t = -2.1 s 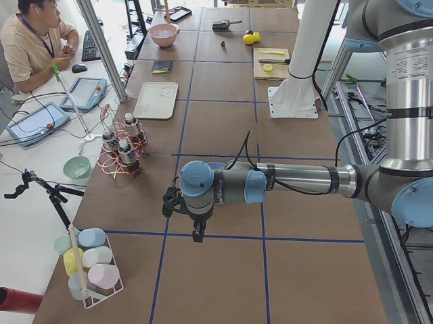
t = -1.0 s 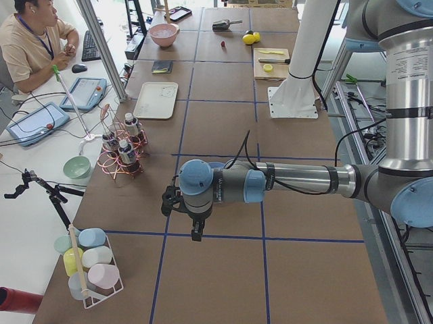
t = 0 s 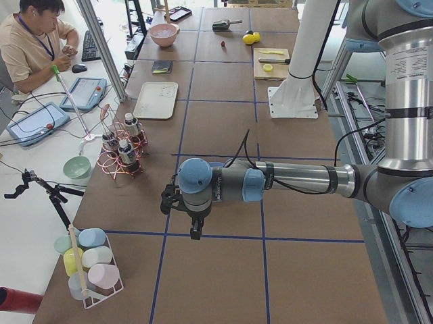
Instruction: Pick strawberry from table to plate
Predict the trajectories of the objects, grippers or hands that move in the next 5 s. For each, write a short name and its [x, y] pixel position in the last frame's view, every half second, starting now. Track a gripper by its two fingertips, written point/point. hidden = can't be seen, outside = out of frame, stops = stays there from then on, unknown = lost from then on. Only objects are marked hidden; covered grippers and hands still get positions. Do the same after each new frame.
blue plate: [215, 181] [215, 181] [215, 181] [215, 181] [215, 181] [215, 181] [215, 181] [215, 181] [215, 181] [216, 165] [217, 144]
robot's left gripper: [198, 233]/[203, 208] [193, 222]/[200, 199] [193, 215]/[204, 194] [198, 203]/[207, 184] [193, 200]/[200, 183] [197, 202]/[205, 185] [199, 202]/[206, 187] [202, 203]/[208, 189] [204, 202]/[209, 193] [206, 196]/[207, 193] [210, 171]/[210, 170]

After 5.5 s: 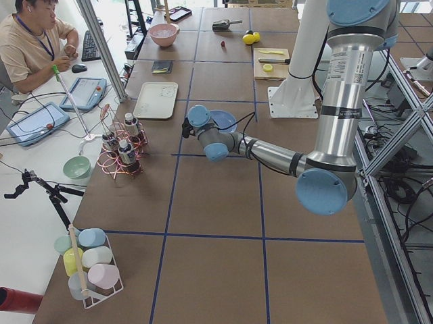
blue plate: [219, 124] [223, 108] [227, 93] [226, 95] stops
robot's left gripper: [213, 142]/[214, 141] [225, 109]/[225, 108] [228, 108]/[228, 107] [227, 110]/[227, 109] [227, 111]/[227, 110] [226, 112]/[226, 108] [226, 113]/[225, 99] [225, 111]/[225, 96] stops
robot's right gripper: [227, 10]/[224, 7] [227, 10]/[224, 7] [227, 10]/[224, 7] [227, 10]/[224, 7] [227, 10]/[224, 7] [227, 11]/[224, 7] [228, 18]/[225, 15] [225, 32]/[224, 26] [224, 39]/[223, 34] [223, 43]/[223, 37] [224, 46]/[223, 40]

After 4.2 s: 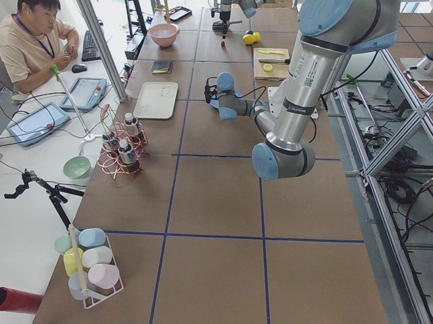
red strawberry: [223, 44] [223, 44] [223, 44] [223, 44] [222, 43] [222, 42] [218, 50] [216, 57] hidden hidden hidden
robot's left gripper: [225, 110]/[224, 95] [225, 110]/[224, 95] [225, 110]/[224, 95] [225, 110]/[224, 95] [225, 110]/[224, 95] [225, 108]/[224, 93] [226, 108]/[224, 93] [225, 109]/[224, 94] [218, 112]/[217, 96] [217, 123]/[217, 106] [217, 124]/[217, 107]
robot's right gripper: [224, 41]/[223, 36] [224, 45]/[223, 39] [223, 47]/[223, 41] [223, 49]/[222, 43] [223, 48]/[222, 46] [221, 47]/[221, 45] [217, 54]/[217, 52] [217, 71]/[218, 69] [217, 88]/[219, 86] [223, 99]/[225, 97] [223, 101]/[225, 98]

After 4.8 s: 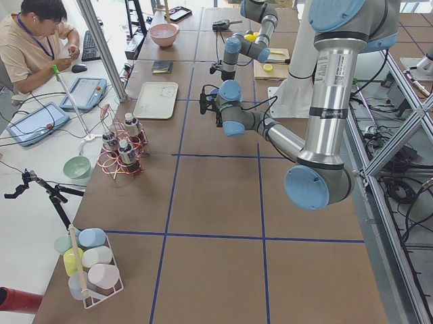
robot's left gripper: [217, 124]/[217, 106] [217, 124]/[217, 106] [217, 123]/[217, 106] [217, 124]/[217, 107] [217, 124]/[217, 107] [217, 124]/[217, 107] [217, 124]/[217, 107] [217, 124]/[217, 107] [217, 124]/[217, 107] [217, 127]/[217, 110] [214, 146]/[219, 130]
robot's right gripper: [223, 101]/[225, 98] [223, 101]/[225, 98] [222, 101]/[224, 98] [222, 101]/[224, 99] [222, 102]/[224, 99] [222, 102]/[224, 99] [222, 102]/[224, 99] [222, 102]/[224, 99] [220, 103]/[226, 95] [217, 90]/[222, 83] [219, 63]/[223, 57]

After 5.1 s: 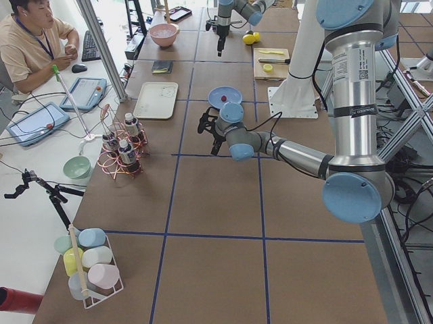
robot's left gripper: [213, 151]/[219, 135] [195, 182]/[206, 166] [170, 209]/[185, 192] [190, 221]/[200, 199] [195, 223]/[204, 200] [195, 223]/[203, 199] [196, 223]/[203, 199] [193, 223]/[201, 200] [189, 230]/[197, 206] [191, 235]/[198, 211] [198, 235]/[205, 211]
robot's right gripper: [220, 59]/[222, 52] [218, 33]/[218, 27] [220, 13]/[219, 8] [223, 7]/[222, 2] [224, 6]/[223, 1] [222, 7]/[222, 2] [220, 10]/[220, 5] stops

